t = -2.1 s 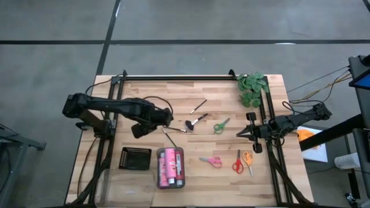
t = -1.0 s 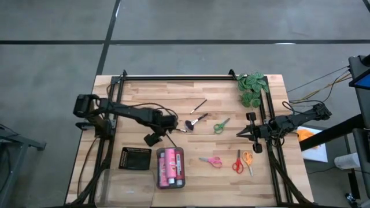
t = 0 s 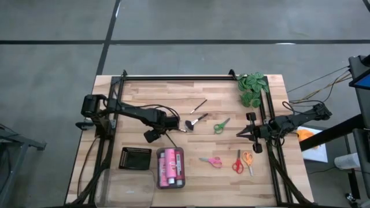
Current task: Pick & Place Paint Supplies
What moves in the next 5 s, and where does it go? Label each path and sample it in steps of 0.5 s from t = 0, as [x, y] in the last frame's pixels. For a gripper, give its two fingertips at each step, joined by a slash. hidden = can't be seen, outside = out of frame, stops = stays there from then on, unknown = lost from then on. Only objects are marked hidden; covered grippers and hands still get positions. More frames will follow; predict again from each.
thin black paintbrush: [169, 138] [169, 138] [167, 138] [168, 137] [165, 134] [158, 138] [147, 158] [139, 176] hidden hidden hidden
robot's left gripper: [161, 136]/[169, 131] [162, 136]/[166, 133] [165, 134]/[165, 134] [165, 134]/[165, 134] [163, 130]/[164, 130] [157, 129]/[157, 129] [146, 160]/[146, 160] [127, 176]/[127, 176] [126, 184]/[126, 184] [129, 184]/[129, 184] [130, 184]/[130, 184]

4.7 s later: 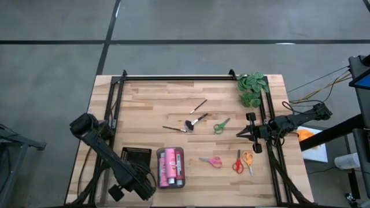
robot's left gripper: [130, 183]/[130, 183] [131, 183]/[131, 183] [132, 184]/[135, 181] [132, 186]/[136, 184] [135, 165]/[138, 162] [168, 125]/[171, 127] [170, 121]/[171, 124] [174, 130]/[173, 133] [173, 124]/[173, 128] [173, 126]/[173, 130] [173, 128]/[173, 130]

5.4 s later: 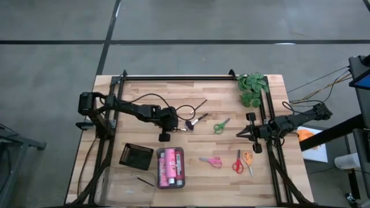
black brush with silver ferrule: [175, 128] [173, 127] [169, 123] [152, 133] [134, 154] [128, 175] [131, 183] [135, 183] stops
robot's left gripper: [173, 129]/[173, 129] [172, 127]/[172, 127] [167, 124]/[167, 124] [151, 129]/[151, 129] [131, 156]/[131, 156] [123, 178]/[123, 178] [130, 183]/[130, 183] [134, 184]/[134, 184] [133, 183]/[133, 184] [133, 182]/[132, 186] [136, 165]/[136, 169]

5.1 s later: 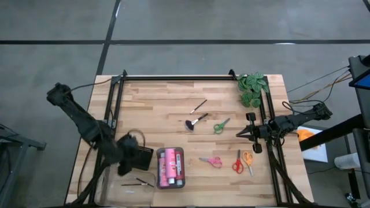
small black brush: [198, 106] [198, 106] [198, 106] [198, 106] [198, 106] [198, 106] [198, 106] [198, 106] [197, 106] [194, 105] [188, 103]
robot's left gripper: [140, 159]/[140, 162] [162, 131]/[163, 133] [180, 115]/[183, 120] [193, 105]/[197, 110] [196, 104]/[200, 108] [195, 103]/[200, 107] [193, 107]/[197, 111] [192, 109]/[195, 112] [192, 111]/[192, 111] stops

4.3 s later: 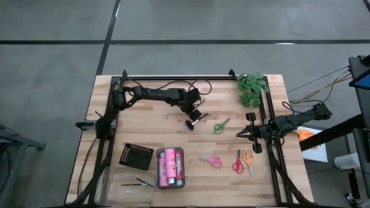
small black brush: [197, 106] [191, 104] [185, 102] [176, 105] [151, 132] [124, 166] [130, 175] [129, 180] stops
robot's left gripper: [190, 112]/[191, 112] [190, 111]/[190, 111] [187, 106]/[187, 106] [168, 108]/[168, 108] [141, 135]/[141, 135] [122, 168]/[122, 168] [122, 182]/[122, 182] [122, 182]/[122, 182] [123, 181]/[122, 184] [122, 181]/[122, 184] [139, 158]/[139, 162]

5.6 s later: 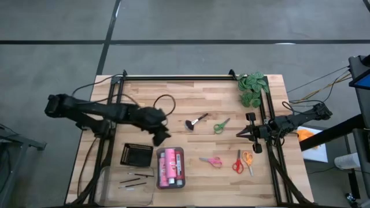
black fan brush: [195, 122] [195, 122] [195, 122] [195, 122] [195, 122] [195, 122] [186, 122] [177, 122] [167, 126] [149, 149] [132, 171]
robot's left gripper: [169, 130]/[171, 136] [190, 120]/[193, 127] [195, 116]/[199, 121] [196, 116]/[200, 122] [196, 117]/[200, 122] [198, 121]/[199, 121] [198, 121]/[198, 121] [190, 116]/[191, 117] [168, 123]/[168, 124] [141, 153]/[141, 154] [131, 176]/[131, 177]

